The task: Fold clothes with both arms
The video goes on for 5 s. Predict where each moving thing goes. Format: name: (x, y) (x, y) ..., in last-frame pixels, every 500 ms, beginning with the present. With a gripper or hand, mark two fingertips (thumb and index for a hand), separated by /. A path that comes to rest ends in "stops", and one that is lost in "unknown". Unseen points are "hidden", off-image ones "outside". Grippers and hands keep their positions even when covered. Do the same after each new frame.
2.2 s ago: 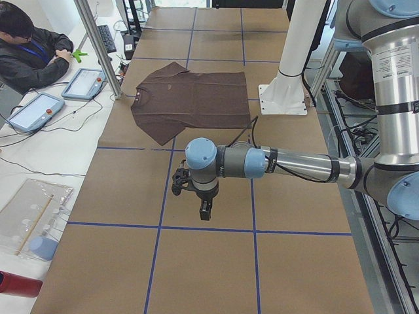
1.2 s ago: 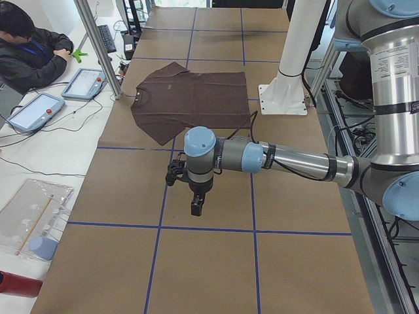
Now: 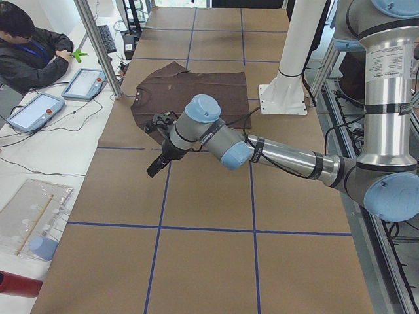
robot's left gripper: (151, 175)/(167, 161) (155, 177)/(171, 162) (157, 177)/(173, 162) (160, 179)/(175, 164) stops
robot's right gripper: (192, 3)/outside (179, 12)/(179, 8) (170, 31)/(170, 27) (170, 54)/(171, 50) (172, 60)/(172, 56) (172, 63)/(173, 59) (173, 64)/(173, 60) (173, 64)/(174, 60) (173, 65)/(174, 61) (173, 65)/(173, 62) (171, 64)/(172, 64)

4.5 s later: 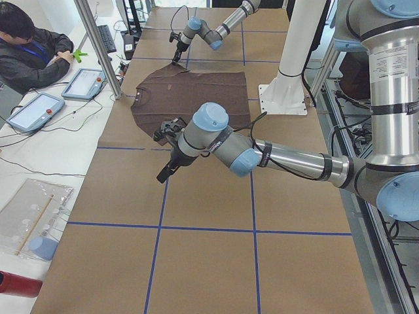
robot's left gripper: (160, 181)/(176, 166) (160, 181)/(176, 166) (160, 181)/(176, 166) (160, 181)/(176, 166) (160, 182)/(175, 166) (154, 172)/(169, 157) (162, 149)/(173, 133) (166, 139)/(169, 128) (158, 143)/(159, 136) (158, 146)/(159, 139) (161, 146)/(162, 140)
robot's right gripper: (173, 65)/(173, 62) (171, 64)/(172, 64) (166, 64)/(166, 64) (166, 72)/(166, 72) (167, 77)/(168, 74) (164, 70)/(166, 62) (167, 46)/(168, 39) (171, 33)/(170, 27) stops

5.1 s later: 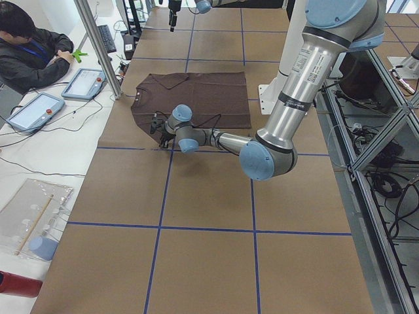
human hand on the left: (64, 51)/(58, 52) (64, 51)/(58, 51) (63, 51)/(57, 51) (63, 50)/(57, 51) (63, 50)/(56, 50) (64, 48)/(57, 50) (57, 45)/(50, 46) (28, 36)/(22, 32) (23, 39)/(19, 34) (22, 36)/(16, 30) (20, 33)/(12, 26)
robot's left gripper: (161, 146)/(162, 140) (161, 146)/(162, 141) (162, 142)/(162, 141) (162, 127)/(162, 126) (170, 110)/(170, 109) (171, 110)/(171, 109) (174, 111)/(176, 100) (194, 108)/(197, 95) (225, 110)/(225, 96) (241, 121)/(240, 110) (248, 126)/(247, 119)
robot's right gripper: (172, 32)/(171, 26) (172, 32)/(171, 26) (172, 32)/(171, 26) (172, 32)/(171, 26) (172, 32)/(171, 26) (172, 32)/(171, 26) (177, 37)/(176, 31) (198, 54)/(197, 48) (224, 60)/(223, 55) (233, 62)/(233, 56) (235, 63)/(235, 58)

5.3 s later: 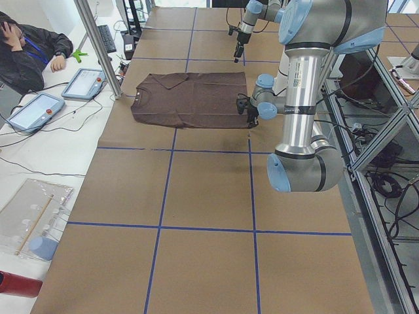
human hand on the left: (18, 31)/(10, 23) (14, 34)/(5, 28) (13, 35)/(3, 32) (13, 37)/(4, 34) stops
robot's right gripper: (235, 63)/(235, 58) (235, 63)/(235, 58) (235, 63)/(235, 58) (235, 63)/(235, 58) (235, 63)/(235, 58) (235, 63)/(235, 58) (235, 64)/(236, 61) (237, 68)/(238, 65) (238, 70)/(239, 66) (238, 71)/(239, 68) (238, 73)/(239, 70)

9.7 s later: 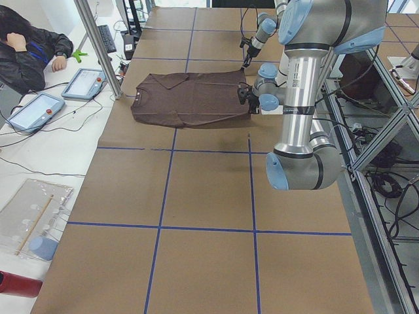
brown T-shirt: (191, 99) (204, 97) (206, 98) (200, 100) (195, 102) (193, 103) stops
robot's left gripper: (249, 114)/(249, 114) (261, 90)/(261, 90) (256, 81)/(256, 81) (222, 86)/(222, 86) (197, 97)/(197, 97) (180, 114)/(180, 114) (174, 125)/(174, 125) (173, 127)/(173, 127) (173, 127)/(173, 125) (181, 123)/(183, 111) (203, 127)/(204, 114)
robot's right gripper: (241, 71)/(241, 71) (248, 53)/(248, 53) (246, 42)/(246, 42) (221, 41)/(221, 41) (195, 52)/(195, 52) (181, 64)/(181, 64) (178, 69)/(178, 69) (178, 69)/(179, 69) (178, 71)/(179, 69) (177, 71)/(180, 63) (178, 71)/(181, 63)

